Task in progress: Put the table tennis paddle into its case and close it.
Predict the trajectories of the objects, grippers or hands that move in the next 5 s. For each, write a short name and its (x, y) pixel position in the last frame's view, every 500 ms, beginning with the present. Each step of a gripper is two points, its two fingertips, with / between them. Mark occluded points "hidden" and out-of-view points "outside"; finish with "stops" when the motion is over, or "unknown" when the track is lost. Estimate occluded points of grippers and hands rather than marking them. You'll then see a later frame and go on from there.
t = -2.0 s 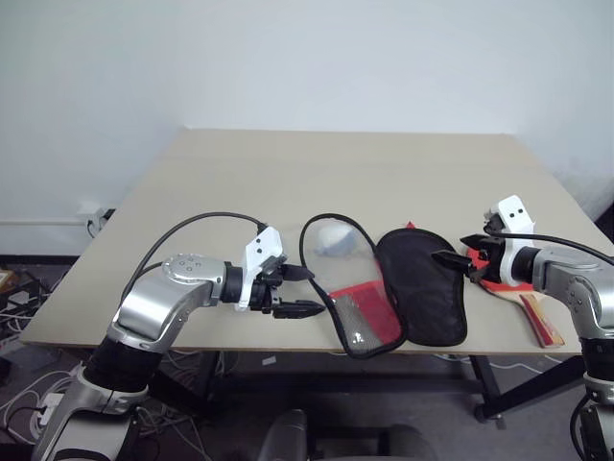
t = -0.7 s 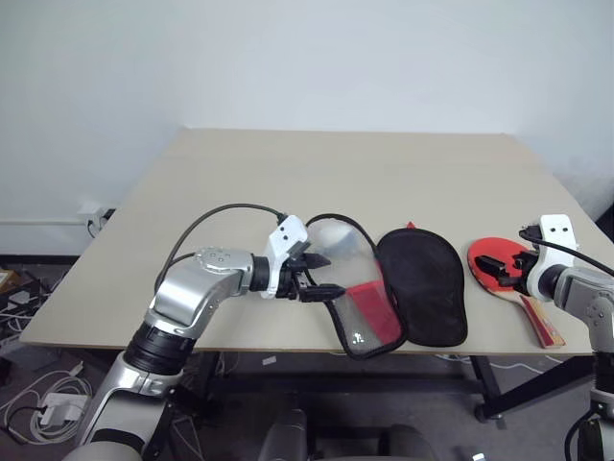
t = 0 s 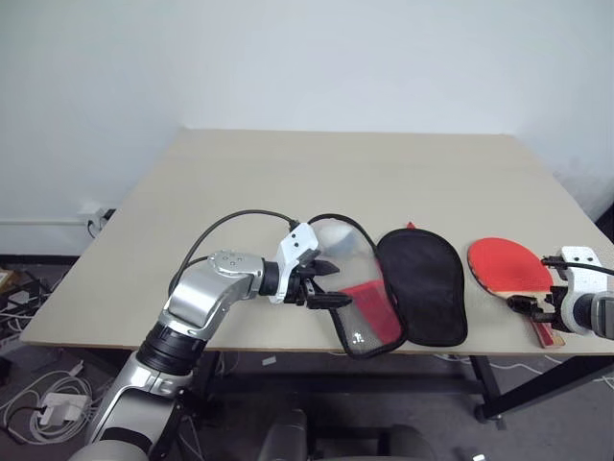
red table tennis paddle: (512, 281) (512, 281) (507, 278) (507, 273) (441, 230) (424, 246) (430, 264) (430, 269) (429, 271) stops
left gripper: (340, 270)/(352, 301) (340, 270)/(352, 301) (337, 271)/(349, 302) (338, 266)/(350, 296) (332, 262)/(345, 290) (332, 260)/(346, 287) (337, 258)/(350, 285) (338, 258)/(350, 285) (333, 254)/(345, 280) (328, 249)/(341, 276) (292, 253)/(297, 264)
right gripper: (507, 302)/(540, 296) (502, 306)/(533, 301) (509, 303)/(522, 299) (512, 296)/(523, 291) (447, 256)/(458, 253) (427, 273)/(438, 269) (433, 291)/(445, 287) (436, 288)/(449, 284) (437, 263)/(461, 261) (438, 238)/(473, 238) (445, 241)/(478, 240)

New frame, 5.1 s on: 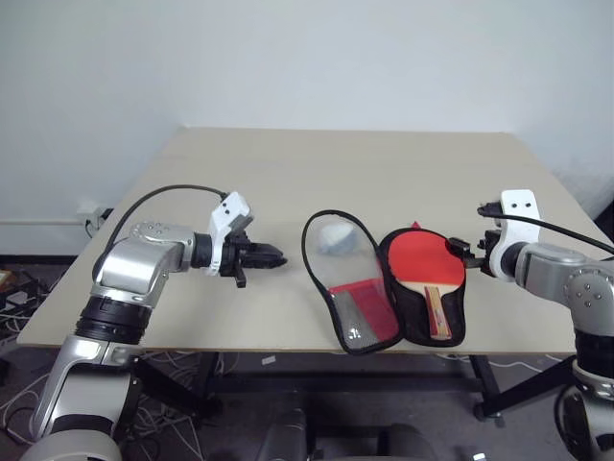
red table tennis paddle: (427, 275) (427, 275) (427, 275) (427, 275) (427, 275) (427, 275) (427, 275) (429, 275) (429, 275) (419, 280) (420, 291)
red and black paddle case: (385, 283) (386, 282) (421, 272) (425, 283) (426, 283) (426, 283) (426, 283) (428, 283) (429, 283) (417, 290) (419, 301)
left gripper: (283, 255)/(287, 261) (327, 283)/(331, 289) (413, 280)/(417, 285) (411, 277)/(414, 281) (408, 277)/(410, 281) (405, 279)/(407, 283) (410, 282)/(412, 285) (410, 288)/(412, 292) (409, 288)/(411, 292) (396, 292)/(397, 297) (399, 307)/(400, 312)
right gripper: (446, 243)/(479, 242) (459, 235)/(497, 231) (486, 193)/(524, 203) (486, 197)/(523, 208) (480, 207)/(518, 217) (483, 211)/(521, 222) (484, 210)/(522, 222) (485, 209)/(523, 221) (482, 209)/(520, 220) (475, 211)/(514, 221) (471, 221)/(511, 228)

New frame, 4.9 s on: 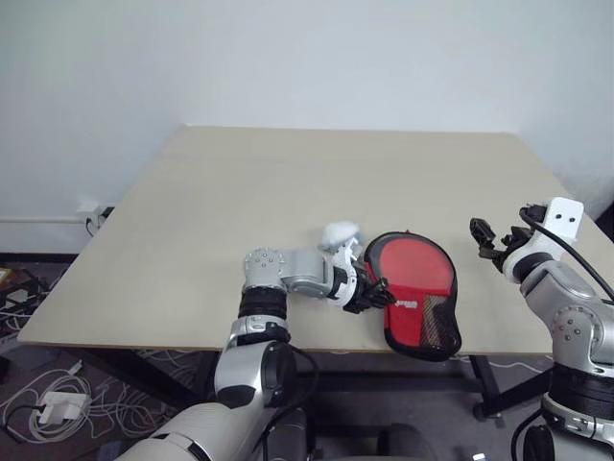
red table tennis paddle: (417, 284) (432, 317) (437, 324) stops
red and black paddle case: (415, 294) (436, 330) (443, 339) (443, 339) (442, 340) stops
blue and white plush zipper charm: (341, 238) (349, 265) (355, 273) (354, 274) (354, 274) (352, 276) (354, 278) (357, 273) (353, 252) (362, 230) (383, 223)
left gripper: (394, 297)/(395, 302) (417, 347)/(418, 352) (431, 347)/(431, 352) (408, 321)/(408, 326) (372, 274)/(373, 279) (344, 242)/(353, 250) (342, 258)/(360, 274) (347, 261)/(361, 274) (347, 243)/(355, 250) (358, 225)/(365, 229) (379, 217)/(386, 221)
right gripper: (471, 220)/(510, 228) (470, 223)/(511, 229) (468, 225)/(509, 230) (453, 230)/(492, 231) (433, 254)/(458, 250) (417, 287)/(424, 282) (410, 286)/(417, 284) stops

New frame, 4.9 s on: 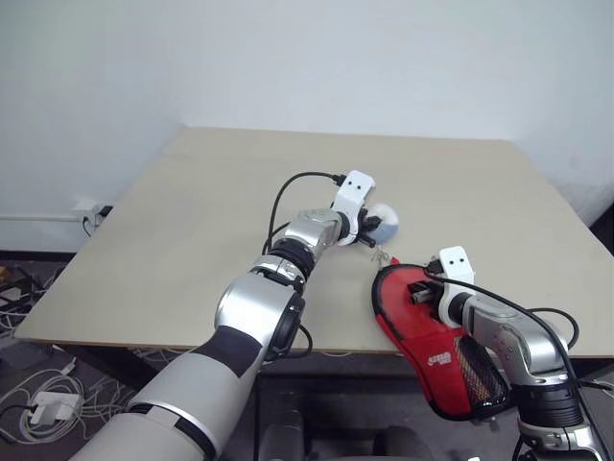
blue and white plush zipper charm: (378, 224) (401, 221) (408, 223) (421, 242) (409, 242) (423, 258) (428, 265) (428, 265) (424, 266) (422, 260) (425, 241)
left gripper: (374, 217)/(381, 221) (398, 215)/(406, 219) (405, 219)/(413, 222) (416, 231)/(431, 245) (401, 230)/(417, 241) (396, 235)/(415, 251) (382, 264)/(393, 289) (403, 285)/(421, 319) (412, 287)/(429, 321) stops
right gripper: (409, 286)/(416, 283) (407, 290)/(414, 287) (406, 290)/(413, 287) (405, 291)/(413, 288) (405, 300)/(414, 293) (406, 306)/(425, 294) (440, 277)/(465, 265) (448, 252)/(475, 246) (423, 257)/(445, 253) (415, 257)/(425, 252) (425, 244)/(431, 237)

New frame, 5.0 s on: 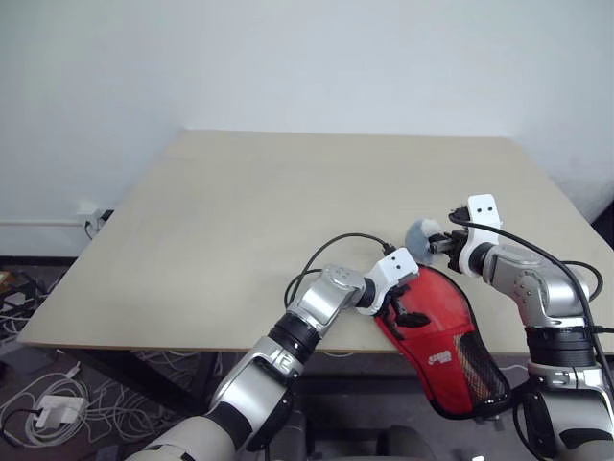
red table tennis paddle: (437, 324) (437, 324) (441, 327) (446, 331) (446, 336) (444, 338) (443, 338) (443, 339) (443, 340) stops
red and black paddle case: (441, 341) (441, 341) (445, 342) (450, 346) (449, 351) (447, 352) (445, 353) (445, 354) (445, 355) (449, 359) (442, 358)
blue and white plush zipper charm: (425, 241) (475, 252) (522, 304) (549, 349) (536, 358) (522, 360) (519, 365) (527, 381) (538, 398) (542, 408) (507, 411)
left gripper: (414, 286)/(431, 321) (415, 286)/(433, 321) (418, 287)/(435, 321) (422, 290)/(440, 325) (424, 292)/(442, 327) (424, 293)/(440, 325) (424, 293)/(437, 323) (423, 294)/(437, 324) stops
right gripper: (425, 244)/(431, 237) (478, 256)/(483, 248) (528, 303)/(539, 292) (557, 351)/(567, 337) (544, 359)/(553, 345) (531, 360)/(541, 346) (529, 367)/(540, 353) (539, 388)/(548, 373) (552, 410)/(559, 388) (557, 422)/(560, 393) (514, 423)/(524, 404)

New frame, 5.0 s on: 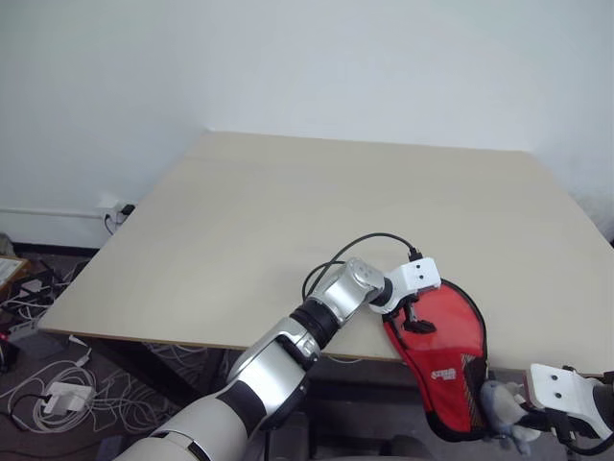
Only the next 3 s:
blue and white plush zipper charm: (507, 411) (515, 424) (524, 437) (514, 447) (509, 444) (478, 444) (487, 444)
left gripper: (423, 297)/(436, 328) (423, 297)/(436, 328) (423, 297)/(436, 328) (421, 296)/(435, 328) (412, 287)/(424, 321) (358, 279)/(361, 315) (310, 290)/(308, 327)
right gripper: (514, 423)/(524, 404) (526, 431)/(533, 413) (537, 440)/(542, 422) (545, 439)/(561, 416) (518, 386)/(535, 359) (482, 337)/(497, 315) (465, 317)/(482, 296)

